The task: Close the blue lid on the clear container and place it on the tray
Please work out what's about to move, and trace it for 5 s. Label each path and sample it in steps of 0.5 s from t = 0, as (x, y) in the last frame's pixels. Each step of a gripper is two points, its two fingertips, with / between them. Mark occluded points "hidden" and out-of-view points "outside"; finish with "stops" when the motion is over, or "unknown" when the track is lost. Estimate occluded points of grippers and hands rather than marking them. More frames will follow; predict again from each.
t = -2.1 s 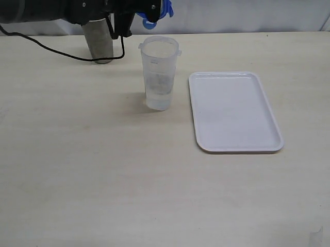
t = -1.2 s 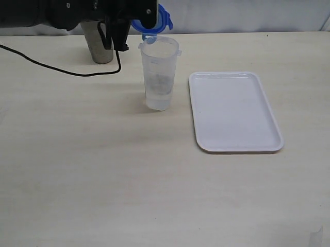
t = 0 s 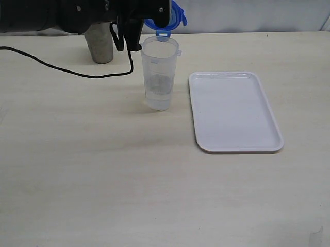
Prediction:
blue lid: (164, 15) (165, 19) (167, 21) (166, 22) (162, 25) (160, 30) (160, 35) (161, 39) (162, 41) stops
robot's left gripper: outside (164, 2)/(164, 5) outside (162, 1)/(162, 3) (157, 9)/(157, 11) (152, 25)/(152, 27) (150, 41)/(150, 43) (149, 45)/(149, 47) (157, 49)/(157, 50) (156, 54)/(156, 56) (156, 52)/(156, 54)

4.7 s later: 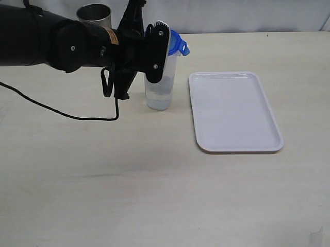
robot's left gripper: (156, 53)/(156, 55) (156, 54)/(155, 55) (155, 54)/(155, 56) (156, 51)/(156, 52) (156, 53)/(155, 54) (156, 53)/(155, 54) (156, 53)/(155, 54) (155, 53)/(155, 55) (158, 41)/(152, 68) (155, 44)/(148, 75) (138, 37)/(135, 67)

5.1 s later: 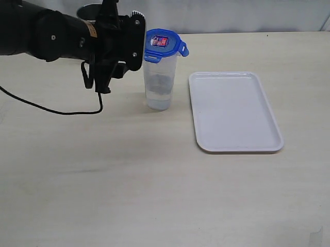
robot's left gripper: (133, 34)/(130, 64) (108, 17)/(108, 17) outside (98, 13)/(98, 13) (119, 23)/(119, 23) (120, 30)/(120, 30) (119, 36)/(119, 36) (118, 35)/(118, 35) (117, 38)/(117, 38) (117, 38)/(117, 38) (118, 40)/(118, 40)
robot's right gripper: outside outside outside outside outside outside outside (258, 12)/(260, 12) (212, 30)/(213, 29) (194, 45)/(196, 44) (189, 45)/(190, 44)

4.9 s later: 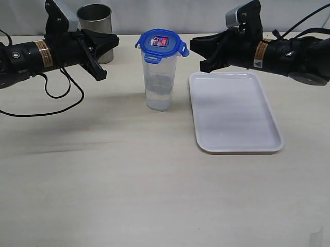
robot's right gripper: (190, 45)/(191, 45) (187, 48)/(188, 47) (185, 53)/(186, 52) (209, 31)/(211, 30) outside (159, 38)/(161, 37) (157, 46)/(158, 45) (161, 45)/(163, 44) (164, 45)/(165, 44) (163, 41)/(165, 40) (154, 43)/(156, 42)

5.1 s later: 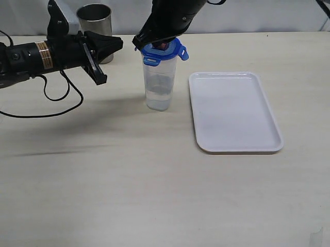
robot's left gripper: (122, 43)/(122, 43) (118, 42)/(133, 72) (137, 66)/(153, 98) (158, 66)/(178, 96) (157, 65)/(177, 94) (157, 65)/(177, 94) (159, 68)/(174, 90) stops
robot's right gripper: (154, 44)/(156, 43) (155, 43)/(157, 42) (155, 43)/(157, 42) (155, 43)/(157, 42) (155, 43)/(157, 42) (155, 44)/(157, 43) (155, 44)/(157, 43) (155, 45)/(157, 44) (156, 45)/(158, 43) (149, 43)/(163, 32) (147, 65)/(159, 49)

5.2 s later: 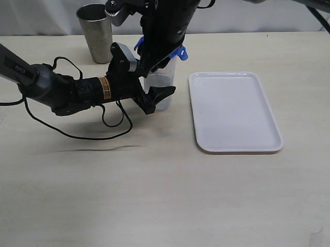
blue lid: (160, 47) (159, 47) (156, 44) (154, 43) (154, 42) (154, 41) (157, 47) stops
clear tall container: (159, 76) (158, 75) (156, 73) (154, 71) (154, 71) (154, 70) (156, 74) (158, 76) stops
robot's right gripper: (150, 68)/(162, 51) (153, 70)/(162, 53) (152, 70)/(159, 55) (150, 68)/(155, 53) (151, 67)/(156, 52) (151, 66)/(154, 51) (148, 68)/(153, 48) (147, 71)/(155, 51) (157, 26)/(176, 19) (172, 49)/(189, 51) (164, 54)/(181, 59)

